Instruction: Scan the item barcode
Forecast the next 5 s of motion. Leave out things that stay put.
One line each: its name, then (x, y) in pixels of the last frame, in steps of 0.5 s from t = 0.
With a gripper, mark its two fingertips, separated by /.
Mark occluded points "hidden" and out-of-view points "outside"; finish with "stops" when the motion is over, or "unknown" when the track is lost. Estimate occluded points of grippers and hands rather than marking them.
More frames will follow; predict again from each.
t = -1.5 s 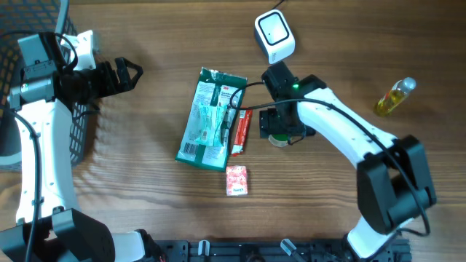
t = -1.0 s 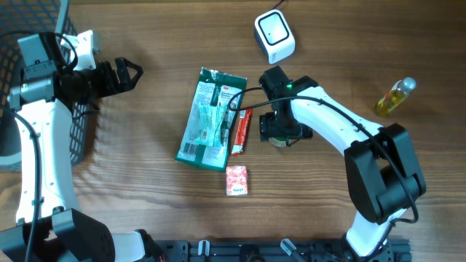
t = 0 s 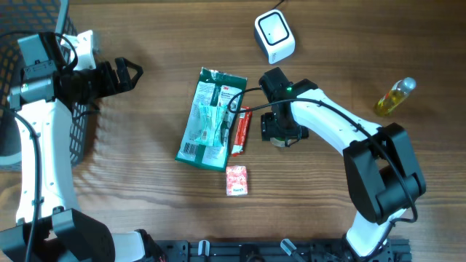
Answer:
small jar with green lid: (280, 132) (281, 132) (282, 131) (282, 131) (282, 131) (282, 131) (283, 130) (285, 127) (292, 115) hidden (275, 10)
robot's right gripper: (269, 136)/(293, 134) (271, 139)/(294, 137) (270, 134)/(293, 132) (270, 135)/(293, 133) (271, 136)/(293, 133) (270, 135)/(293, 133) (270, 135)/(293, 133) (271, 135)/(294, 132) (277, 114)/(303, 110) (258, 50)/(285, 46) (270, 13)/(294, 13)

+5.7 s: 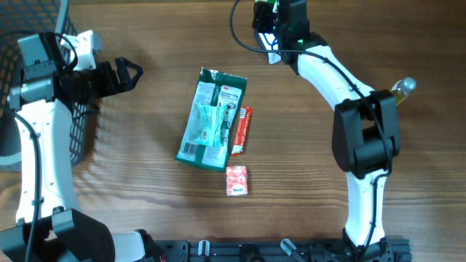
small jar with green lid: (267, 7) (266, 9) hidden hidden hidden (325, 114) (325, 114) (326, 114) (334, 116) (352, 118) (359, 118)
robot's right gripper: (256, 7)/(277, 10) (255, 10)/(275, 13) (263, 5)/(286, 5) (303, 66)/(330, 65) (305, 114)/(329, 114) (310, 117)/(338, 118) (309, 101)/(342, 103) (294, 89)/(296, 89) (314, 113)/(316, 113) (330, 115)/(337, 117) (253, 131)/(271, 132)

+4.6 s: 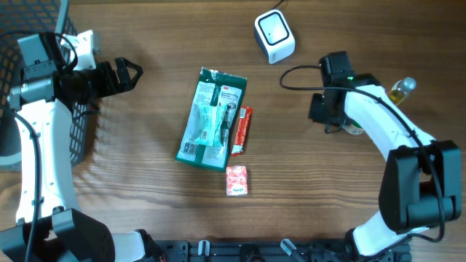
robot's right gripper: (315, 117)/(324, 118) (246, 133)/(270, 133) (241, 124)/(267, 129) (244, 119)/(266, 126) (244, 120)/(268, 126) (245, 125)/(271, 132) (251, 132)/(272, 138) (253, 136)/(274, 142) (230, 163)/(249, 164) (232, 178)/(250, 178) (235, 180)/(253, 181)

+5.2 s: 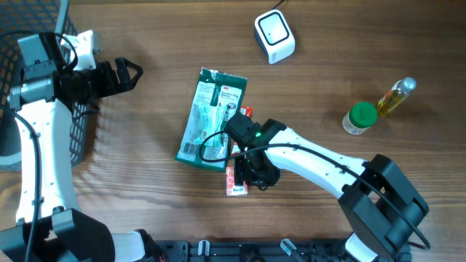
pink tissue pack: (237, 180) (237, 181) (236, 181) (235, 180) (235, 180) (235, 180) (234, 180) (231, 173) (229, 177) (226, 188) (234, 182)
robot's right gripper: (238, 184)/(256, 184) (236, 185)/(249, 186) (235, 185)/(248, 186) (232, 180)/(247, 181) (235, 178)/(245, 179) (236, 181)/(245, 181) (240, 182)/(240, 182) (237, 173)/(238, 173) (241, 175)/(241, 174) (234, 186)/(234, 186) (245, 170)/(245, 169)

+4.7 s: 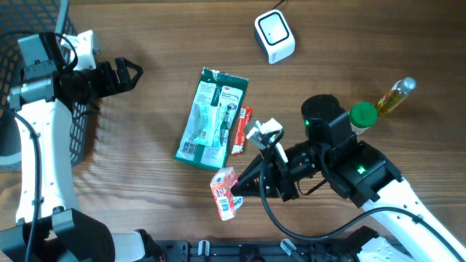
pink tissue pack: (226, 194) (237, 177) (245, 165) (254, 149) (264, 104) hidden hidden hidden hidden (303, 54) (317, 120)
robot's right gripper: (234, 190)/(234, 189) (252, 162)/(252, 162) (253, 164)/(253, 164) (259, 152)/(260, 152) (273, 110)/(273, 110) (283, 63)/(283, 63) (289, 30)/(290, 29) (282, 14)/(282, 13) (281, 22)/(281, 21) (314, 50)/(315, 49) (311, 125)/(323, 123)

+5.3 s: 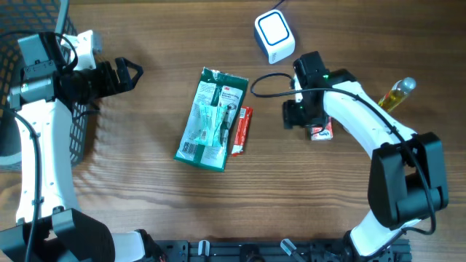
red stick sachet: (242, 131) (242, 131) (242, 131) (242, 131) hidden hidden hidden (245, 130) hidden (254, 126) (254, 126)
robot's right gripper: (283, 124)/(302, 123) (226, 139)/(236, 138) (235, 138)/(235, 138) (241, 149)/(242, 149) (236, 145)/(237, 145) (239, 157)/(239, 157) (266, 148)/(266, 148) (239, 154)/(242, 154) (242, 150)/(243, 150) (281, 141)/(282, 141) (266, 140)/(275, 142)

